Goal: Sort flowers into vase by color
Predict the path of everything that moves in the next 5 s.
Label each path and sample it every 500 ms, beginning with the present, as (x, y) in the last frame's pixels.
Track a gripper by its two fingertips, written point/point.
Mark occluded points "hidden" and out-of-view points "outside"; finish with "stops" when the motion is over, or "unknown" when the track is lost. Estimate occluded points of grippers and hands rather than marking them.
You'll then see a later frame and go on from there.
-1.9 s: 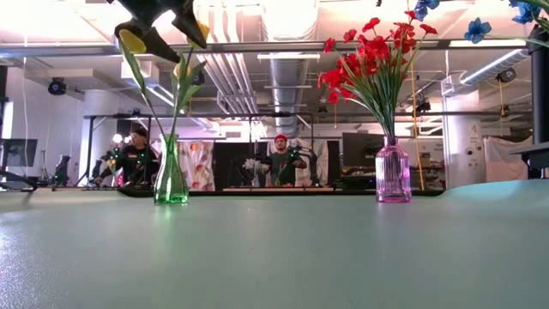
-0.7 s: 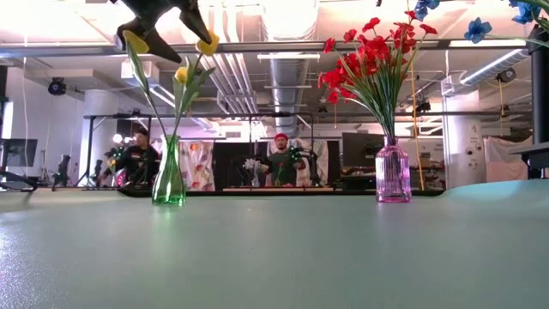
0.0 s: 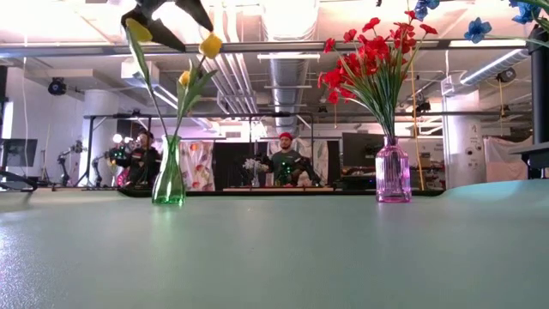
yellow tulip: (145, 70) (146, 52) (154, 33) (172, 43) hidden (359, 4) hidden hidden hidden (442, 9) (461, 4)
robot's left gripper: (187, 52)/(211, 35) (189, 34)/(213, 13) outside outside outside outside outside outside outside outside outside

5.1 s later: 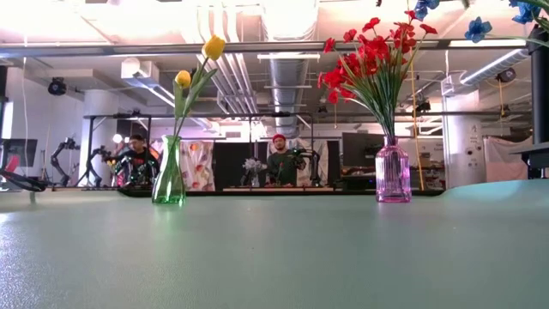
yellow tulip: (465, 3) hidden (360, 2) (353, 1) (353, 1) (348, 4) (302, 15) (213, 9) (182, 25) (176, 34) (176, 40)
robot's left gripper: outside outside outside outside outside outside outside outside (192, 3)/(192, 3) (181, 37)/(181, 37) (180, 47)/(180, 47)

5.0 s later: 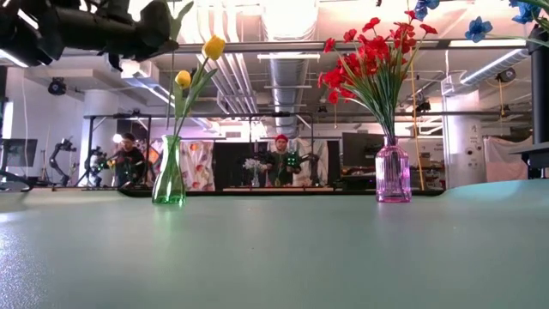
yellow tulip: (176, 40) (182, 50) (182, 56) (182, 71) (185, 81) stops
robot's left gripper: (180, 47)/(180, 47) (187, 65)/(187, 65) (184, 74)/(185, 74) (182, 81)/(190, 77) (172, 67)/(183, 59) outside outside outside outside outside (27, 0)/(27, 0)

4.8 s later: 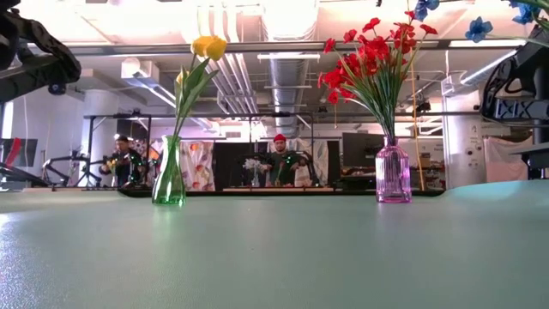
robot's left gripper: outside (44, 6)/(44, 6) (99, 45)/(99, 45) (124, 78)/(124, 78) stops

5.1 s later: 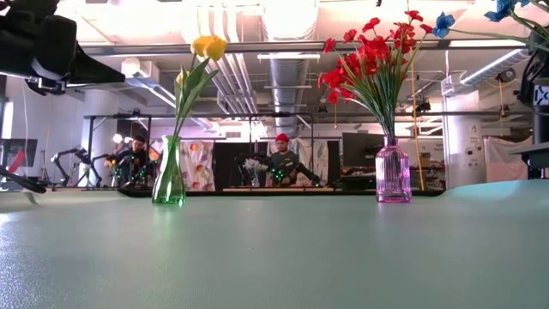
robot's left gripper: (125, 78)/(125, 78) (125, 78)/(125, 78) (125, 77)/(125, 77) (125, 77)/(125, 77) (125, 77)/(125, 77) (125, 77)/(125, 77) (125, 78)/(125, 78) (125, 78)/(125, 78) (126, 78)/(126, 78) (149, 82)/(149, 82) (179, 80)/(179, 80)
robot's right gripper: outside outside outside outside outside (432, 18)/(432, 18) (450, 42)/(450, 42) (441, 66)/(441, 66) (432, 84)/(432, 84) (422, 84)/(422, 84) (419, 81)/(419, 81)

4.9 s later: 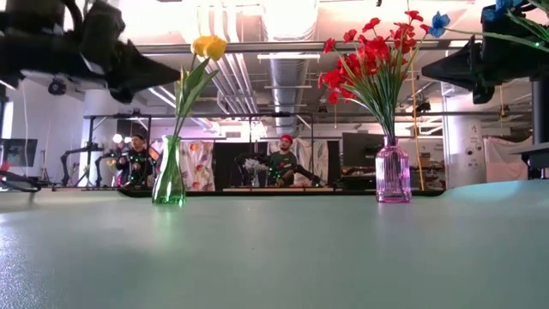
robot's left gripper: (181, 76)/(181, 76) (157, 80)/(157, 80) (139, 77)/(139, 77) (142, 92)/(142, 92) (142, 99)/(142, 99) (143, 103)/(143, 103) (143, 105)/(143, 105) (143, 106)/(143, 106) stops
robot's right gripper: (419, 81)/(419, 81) (419, 76)/(419, 76) (415, 65)/(415, 65) (414, 73)/(414, 73) (414, 74)/(414, 74) (421, 97)/(421, 97) (426, 82)/(426, 82) (473, 94)/(473, 94) (460, 102)/(460, 102) (466, 118)/(466, 118) (465, 119)/(465, 119)

